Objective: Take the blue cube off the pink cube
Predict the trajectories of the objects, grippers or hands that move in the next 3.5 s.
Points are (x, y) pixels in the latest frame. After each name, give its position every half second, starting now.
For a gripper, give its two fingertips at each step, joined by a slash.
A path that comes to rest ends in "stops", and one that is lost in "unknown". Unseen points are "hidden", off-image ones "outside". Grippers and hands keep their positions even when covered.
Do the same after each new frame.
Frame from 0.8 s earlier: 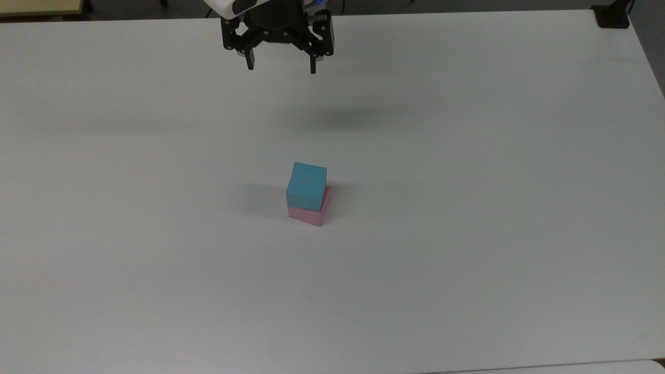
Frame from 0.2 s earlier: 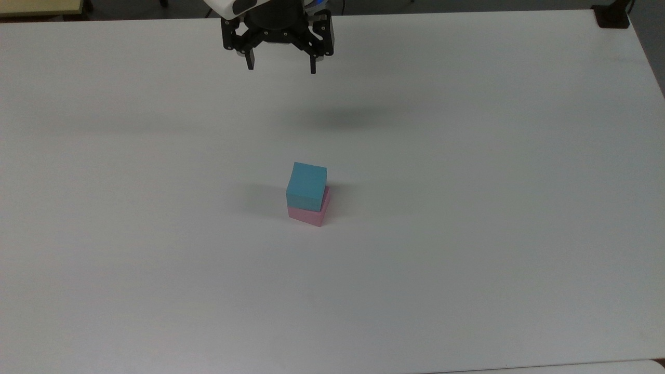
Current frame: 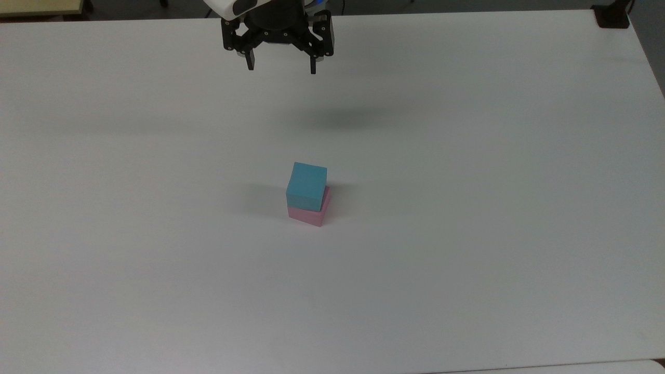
blue cube: (306, 186) (306, 186) (306, 187) (306, 192) (308, 194) (310, 194) (309, 194) (277, 195)
gripper: (254, 65)/(310, 69) (270, 116)/(323, 125) (297, 162)/(345, 173) (297, 171)/(335, 181) (293, 168)/(340, 181) (284, 169)/(332, 181) (283, 177)/(328, 188) (276, 190)/(305, 198)

